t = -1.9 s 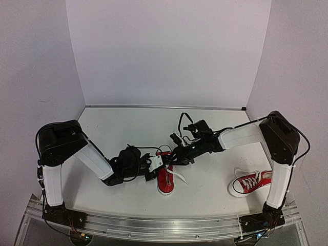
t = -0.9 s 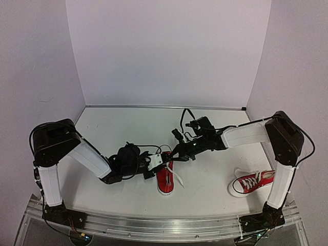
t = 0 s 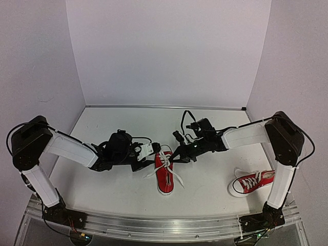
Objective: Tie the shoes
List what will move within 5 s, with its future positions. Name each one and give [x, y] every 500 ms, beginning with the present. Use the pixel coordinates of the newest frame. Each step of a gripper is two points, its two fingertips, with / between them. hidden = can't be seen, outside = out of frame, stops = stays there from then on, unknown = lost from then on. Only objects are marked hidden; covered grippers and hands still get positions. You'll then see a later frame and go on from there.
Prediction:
left gripper: [155, 160]/[154, 162] [159, 160]/[158, 164] [161, 160]/[159, 162] [158, 160]/[157, 162] [155, 162]/[154, 164] [154, 162]/[153, 165] [155, 162]/[155, 166] [158, 162]/[158, 166] [162, 161]/[162, 166] [165, 161]/[165, 165] [166, 159]/[165, 162]
right gripper: [169, 159]/[170, 161] [167, 162]/[168, 164] [168, 163]/[169, 165] [171, 160]/[172, 162] [175, 162]/[176, 164] [174, 158]/[175, 159] [170, 159]/[173, 162] [168, 160]/[172, 162] [168, 159]/[170, 161] [167, 159]/[168, 161] [166, 162]/[167, 163]

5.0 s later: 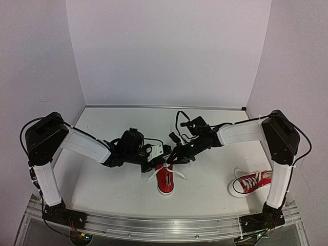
left gripper: [166, 159]/[165, 162] [160, 161]/[161, 163] [159, 161]/[158, 166] [159, 160]/[158, 163] [155, 164]/[155, 166] [153, 163]/[153, 165] [152, 162]/[152, 164] [150, 160]/[152, 165] [146, 164]/[148, 168] [145, 167]/[147, 171] [145, 166]/[147, 171]
right gripper: [166, 162]/[167, 163] [168, 162]/[169, 163] [168, 162]/[169, 163] [169, 162]/[170, 163] [174, 163]/[175, 165] [180, 164]/[181, 166] [184, 165]/[186, 167] [184, 165]/[187, 167] [176, 163]/[178, 166] [160, 174]/[162, 177] [155, 175]/[157, 177]

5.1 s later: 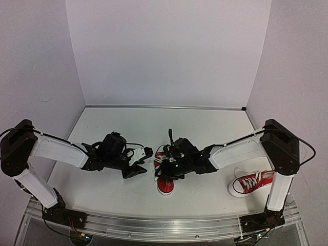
left gripper: [145, 166]/[148, 171] [147, 169]/[150, 174] [156, 169]/[157, 172] [157, 168]/[157, 170] [153, 167]/[152, 169] [149, 170]/[149, 172] [148, 170]/[148, 172] [147, 168]/[148, 172] [149, 167]/[151, 171] [154, 165]/[155, 169] [156, 165]/[156, 169]
right gripper: [155, 174]/[156, 176] [164, 171]/[166, 173] [169, 171]/[171, 173] [172, 171]/[173, 172] [174, 172]/[176, 173] [177, 173]/[179, 174] [178, 166]/[180, 168] [178, 158]/[180, 161] [173, 161]/[178, 163] [170, 161]/[174, 163] [170, 162]/[173, 165]

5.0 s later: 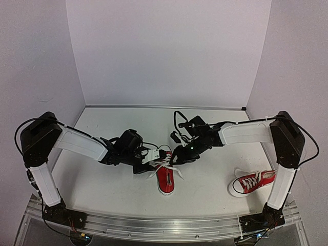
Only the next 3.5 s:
left gripper: [156, 165]/[156, 169] [155, 163]/[155, 166] [154, 161]/[153, 163] [151, 160]/[151, 162] [150, 160]/[149, 162] [146, 158]/[145, 162] [140, 152]/[138, 163] [136, 148]/[133, 164]
right gripper: [170, 162]/[173, 165] [173, 163]/[175, 165] [176, 163]/[177, 165] [182, 164]/[183, 165] [181, 165]/[183, 166] [182, 165]/[183, 167] [189, 165]/[190, 167] [193, 165]/[194, 168]

